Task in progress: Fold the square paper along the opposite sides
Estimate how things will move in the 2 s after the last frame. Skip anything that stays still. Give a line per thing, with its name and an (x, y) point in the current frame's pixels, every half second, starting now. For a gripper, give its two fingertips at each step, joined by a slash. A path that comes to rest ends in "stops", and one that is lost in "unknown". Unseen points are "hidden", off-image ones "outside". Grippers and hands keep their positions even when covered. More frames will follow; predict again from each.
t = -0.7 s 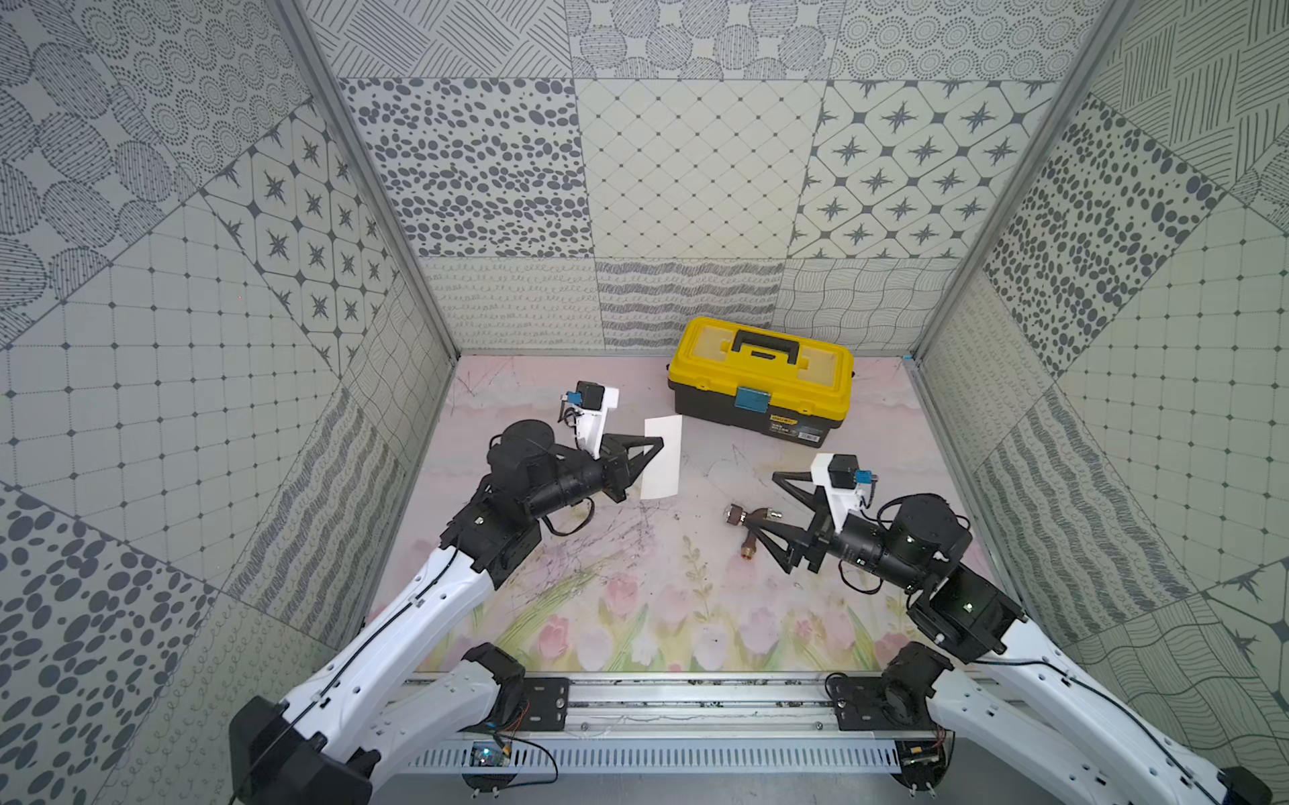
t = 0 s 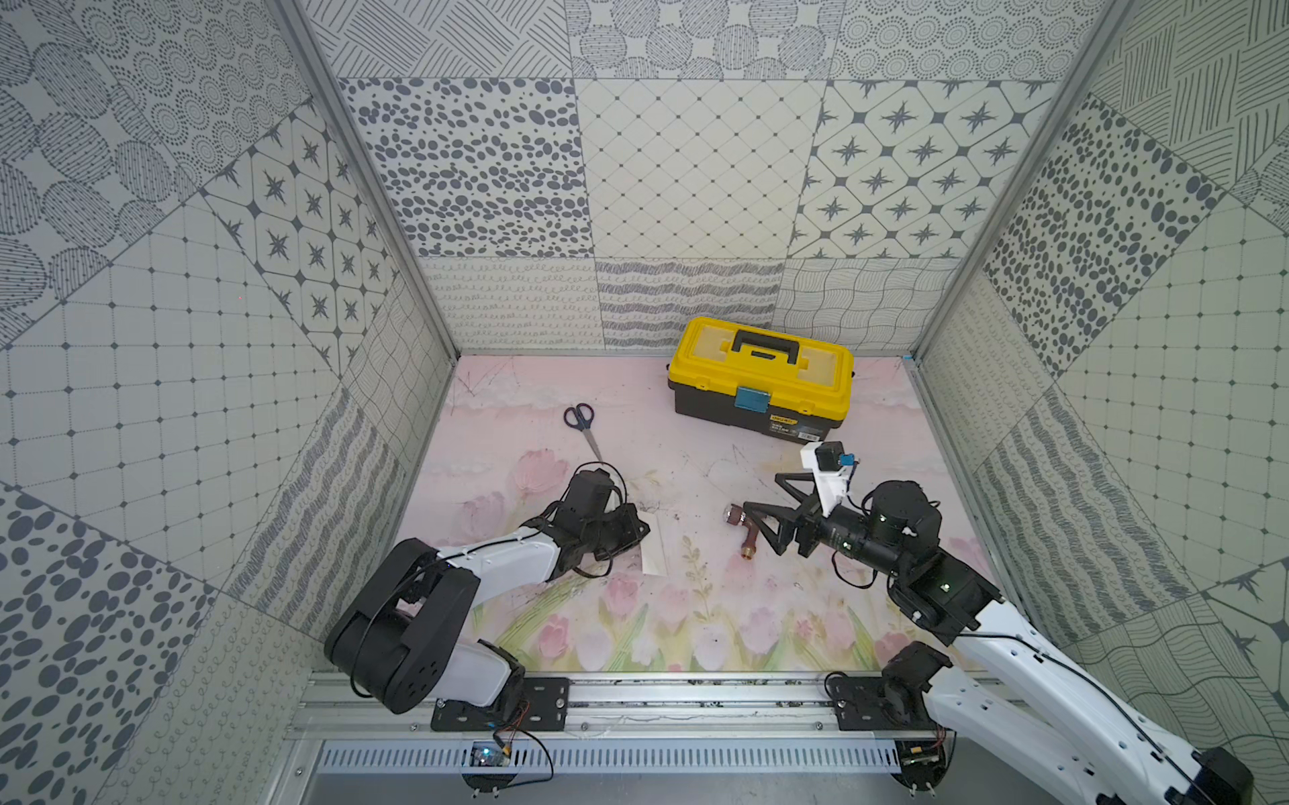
left gripper: (648, 525)/(648, 531) (646, 510)/(631, 521) (610, 508)/(581, 503) (577, 495)/(520, 496) (566, 478)/(501, 486)
right gripper: (775, 477)/(743, 505) (782, 471)/(747, 493) (810, 453)/(768, 467) (865, 459)/(819, 460) (882, 462)/(832, 457)

